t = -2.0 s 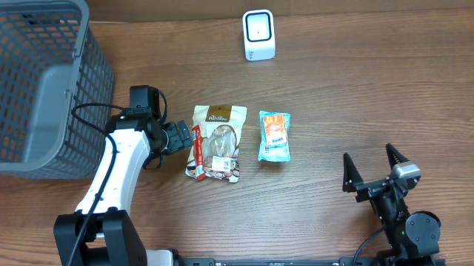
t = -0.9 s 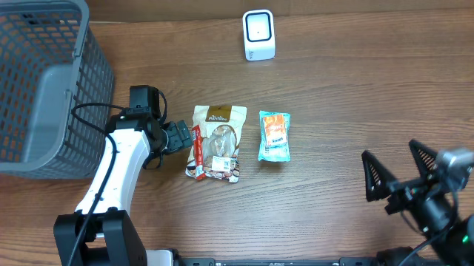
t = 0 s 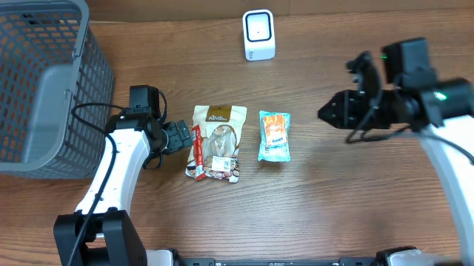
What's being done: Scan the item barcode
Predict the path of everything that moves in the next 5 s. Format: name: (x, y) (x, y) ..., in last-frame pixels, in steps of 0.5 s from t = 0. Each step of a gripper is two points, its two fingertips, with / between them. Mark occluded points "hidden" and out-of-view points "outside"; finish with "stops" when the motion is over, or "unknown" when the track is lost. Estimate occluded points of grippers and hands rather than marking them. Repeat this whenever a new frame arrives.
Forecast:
robot's right gripper: (320, 115)/(330, 116) (285, 129)/(296, 127) (281, 130)/(291, 128) (280, 129)/(290, 127) (276, 131)/(286, 129) (280, 134)/(280, 134) (314, 122)/(314, 122) (353, 120)/(353, 120) (358, 132)/(358, 132) (361, 140)/(361, 140) (358, 143)/(361, 142)

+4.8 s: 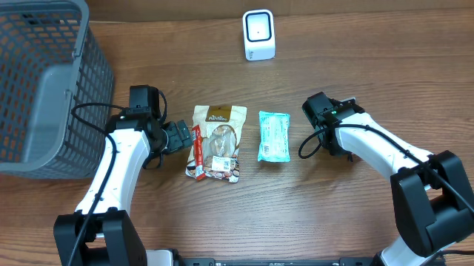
robot's right gripper: (360, 143)/(362, 142) (354, 144)/(360, 143) (348, 144)/(363, 141) (337, 139)/(359, 135) (343, 140)/(367, 143) (344, 142)/(357, 144) (346, 142)/(354, 143) (340, 137)/(358, 140) (338, 123)/(363, 126) (308, 119)/(330, 121) (279, 137)/(300, 136)

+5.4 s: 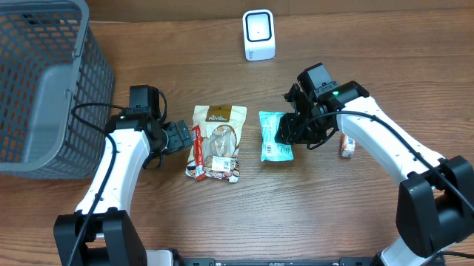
teal wipes pack: (276, 136) (277, 135) (292, 133) (318, 129) (318, 143) (318, 142) (318, 142) (319, 145) stops
robot's right gripper: (277, 141)/(290, 140) (281, 141)/(282, 141) (303, 126)/(304, 126) (324, 135)/(324, 135) (324, 149)/(325, 149) (323, 147)/(324, 147) (324, 146)/(326, 146) (319, 145)/(331, 145) (321, 147)/(322, 147) (316, 156)/(316, 156) (312, 163)/(312, 163)

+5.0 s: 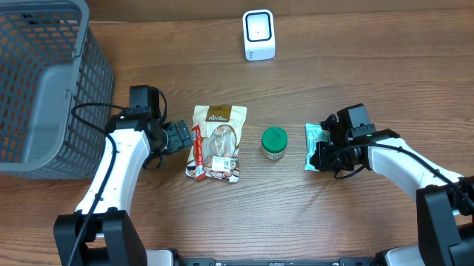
robot's right gripper: (312, 163)/(312, 163) (315, 148)/(315, 148) (326, 154)/(326, 154) (328, 162)/(328, 162) (331, 132)/(331, 132) (329, 141)/(329, 141) (324, 133)/(324, 133) (306, 156)/(307, 156) (307, 166)/(308, 166) (304, 146)/(306, 146) (312, 155)/(316, 154)

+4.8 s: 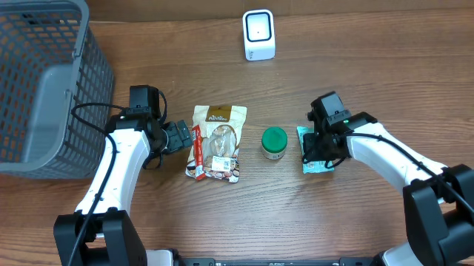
robot's right gripper: (309, 154)/(313, 154) (315, 153)/(319, 153) (303, 113)/(316, 112) (278, 97)/(314, 98) (260, 132)/(296, 132) (260, 143)/(296, 144) (262, 146)/(291, 148) (264, 149)/(289, 151) stops

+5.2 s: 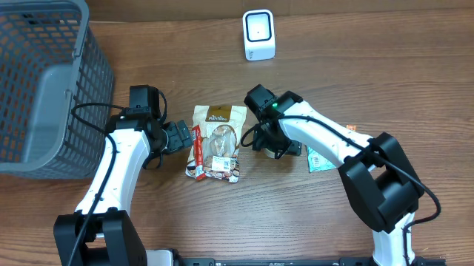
white jar with green lid: (276, 143) (279, 144) (284, 139) (288, 130) (285, 130) (282, 131) (281, 130) (281, 129) (290, 120) (311, 101) hidden
robot's right gripper: (263, 148)/(289, 151) (267, 152)/(288, 154) (271, 149)/(294, 152) (279, 128)/(297, 144) (269, 126)/(284, 146) (264, 126)/(278, 148) (263, 125)/(277, 147) (263, 125)/(276, 147) (278, 120)/(294, 138) (297, 95)/(318, 103) (283, 66)/(307, 66)

